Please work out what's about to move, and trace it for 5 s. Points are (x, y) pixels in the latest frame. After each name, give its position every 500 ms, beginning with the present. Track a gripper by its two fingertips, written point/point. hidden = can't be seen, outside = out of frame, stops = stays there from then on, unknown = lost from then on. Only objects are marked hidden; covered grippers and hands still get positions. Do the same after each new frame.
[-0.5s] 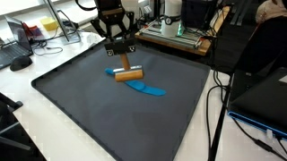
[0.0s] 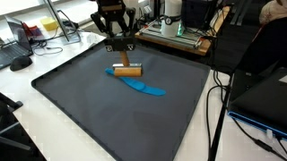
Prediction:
wooden hand roller: (127, 67) (122, 66) (116, 66) (108, 64) (96, 65) (92, 62) (96, 55) (108, 55) (119, 58) (131, 62) (138, 64)
gripper: (114, 43)/(126, 43) (111, 43)/(121, 44) (102, 43)/(111, 45) (93, 43)/(100, 45) (82, 41)/(87, 44) (79, 39)/(83, 41) (88, 28)/(93, 30) (103, 28)/(110, 30) (117, 31)/(125, 33) (130, 36)/(139, 38) (137, 38)/(146, 40)

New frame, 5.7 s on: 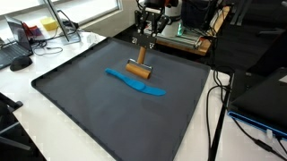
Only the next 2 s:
wooden hand roller: (139, 65) (151, 66) (160, 65) (162, 55) (150, 29)
gripper: (142, 40)/(151, 43) (156, 39)/(166, 42) (165, 35)/(177, 38) (164, 24)/(177, 27) outside

